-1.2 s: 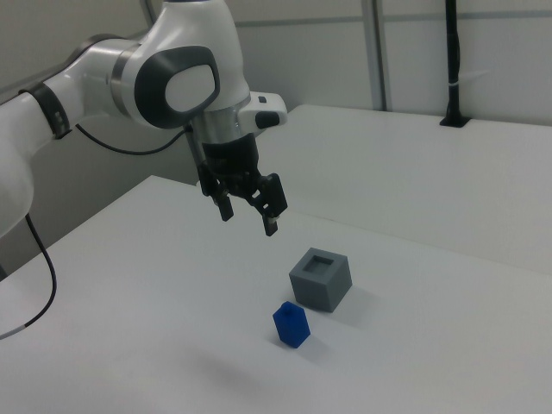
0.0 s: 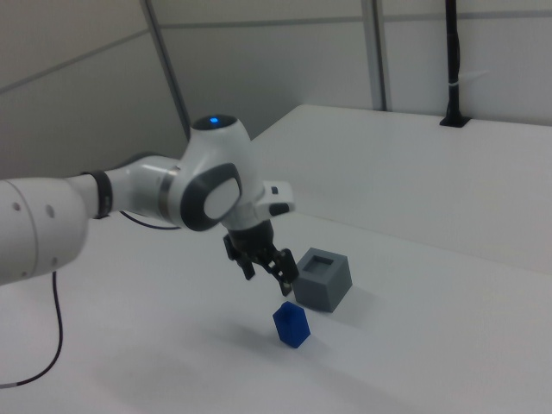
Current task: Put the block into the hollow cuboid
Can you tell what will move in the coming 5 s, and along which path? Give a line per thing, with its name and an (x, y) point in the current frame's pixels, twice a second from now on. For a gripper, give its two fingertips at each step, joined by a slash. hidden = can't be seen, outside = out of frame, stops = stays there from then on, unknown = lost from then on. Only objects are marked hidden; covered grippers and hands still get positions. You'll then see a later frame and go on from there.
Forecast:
blue block: (292, 324) (292, 324) (292, 313) (292, 296) (292, 256) (304, 250) (309, 252) (311, 253) (309, 253) stops
black robot gripper: (250, 277)/(286, 293) (267, 308)/(304, 322) (273, 300)/(301, 312) (278, 286)/(298, 296) (277, 247)/(298, 257) (289, 241)/(310, 252) (293, 242)/(315, 252) (295, 242)/(316, 251) (293, 240)/(314, 250) stops

